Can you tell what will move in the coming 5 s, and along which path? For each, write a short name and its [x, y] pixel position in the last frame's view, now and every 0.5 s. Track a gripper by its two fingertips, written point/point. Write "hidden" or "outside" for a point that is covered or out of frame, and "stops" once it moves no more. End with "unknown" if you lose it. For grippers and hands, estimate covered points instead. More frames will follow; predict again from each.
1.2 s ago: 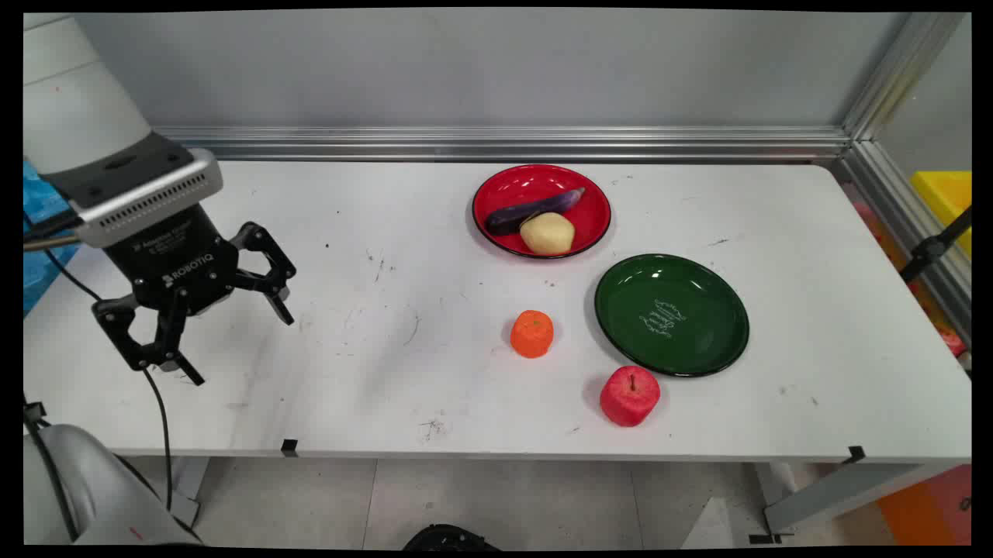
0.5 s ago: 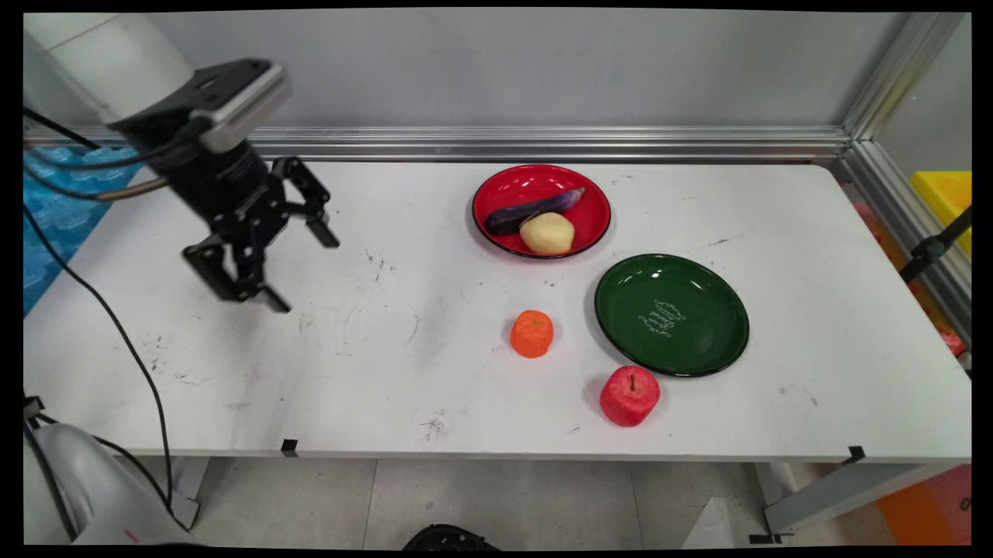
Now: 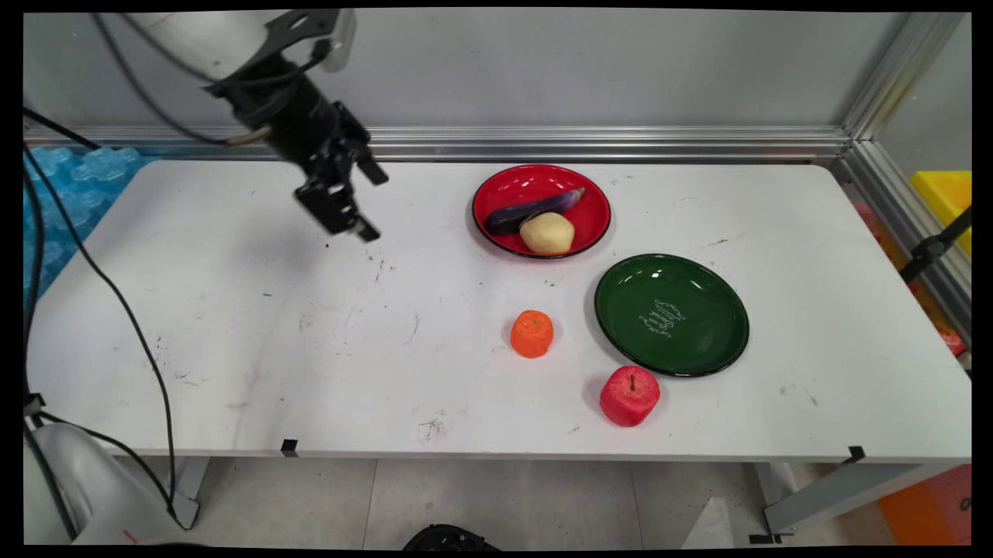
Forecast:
purple eggplant: [532, 211] [532, 211] [532, 211] [532, 211] [532, 211] [534, 210] [535, 209] [531, 191] [523, 171] [501, 188] [476, 236]
black two-finger gripper: [374, 237]/[383, 181] [439, 173]/[423, 161] [481, 171]/[464, 160] [521, 173]/[506, 160] [552, 178]/[538, 163] [557, 188]/[544, 174] [561, 199]/[550, 186] [562, 185]/[552, 174] [556, 167]/[548, 156] [532, 192]/[527, 178] [504, 249]/[505, 232]

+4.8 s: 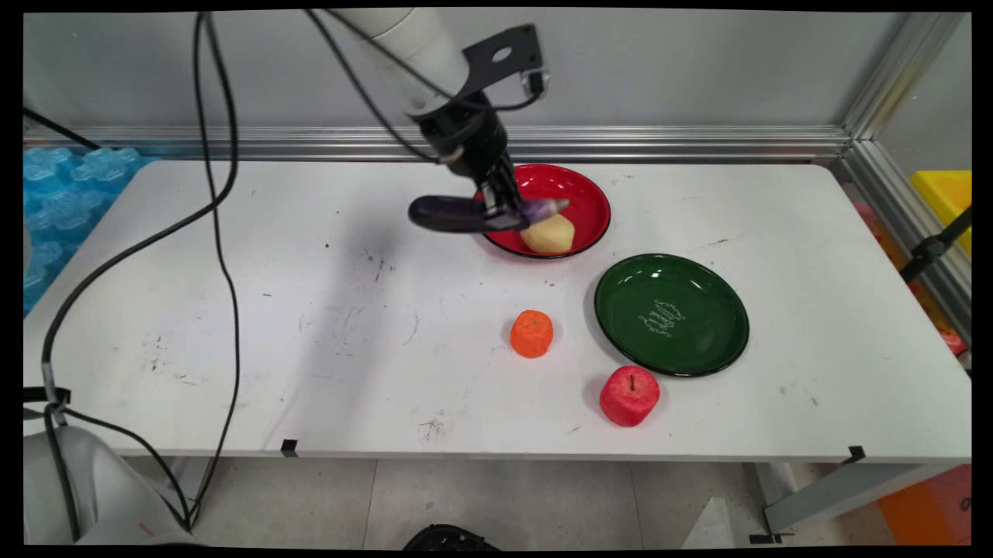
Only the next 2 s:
purple eggplant: [481, 214] [468, 270] [461, 323] [474, 362] [484, 381]
black two-finger gripper: [509, 225]/[509, 208] [496, 286]/[499, 268] [488, 344]/[495, 325] [497, 384]/[506, 366] [503, 405]/[512, 386]

